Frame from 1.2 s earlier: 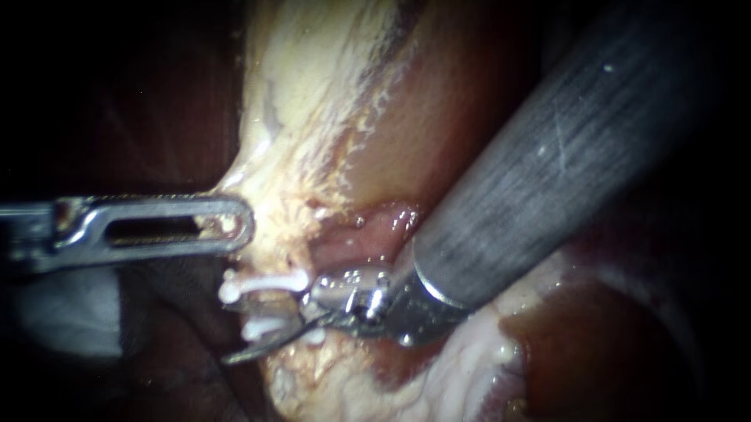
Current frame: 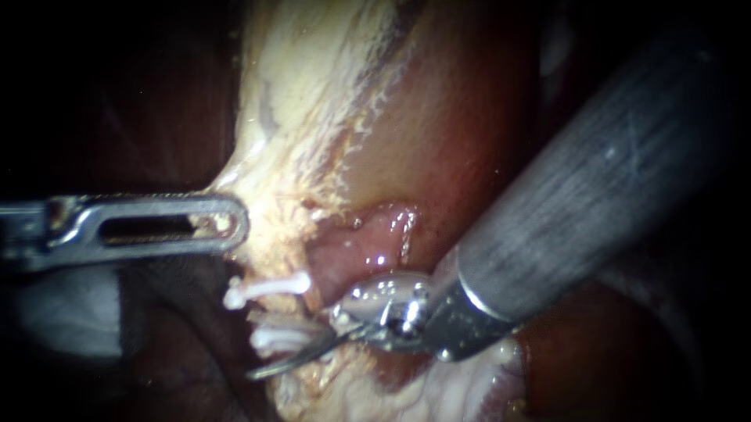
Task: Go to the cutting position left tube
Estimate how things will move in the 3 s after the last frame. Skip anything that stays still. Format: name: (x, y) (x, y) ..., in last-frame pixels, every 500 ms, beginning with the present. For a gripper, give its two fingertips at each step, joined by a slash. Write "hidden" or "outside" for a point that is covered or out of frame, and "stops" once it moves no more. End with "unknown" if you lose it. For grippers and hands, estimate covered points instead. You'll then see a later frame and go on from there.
right gripper: (248, 375)/(250, 316) (293, 374)/(287, 311) (300, 371)/(295, 308) (283, 367)/(284, 307) (265, 363)/(273, 306) (246, 366)/(260, 308) (222, 376)/(241, 320)

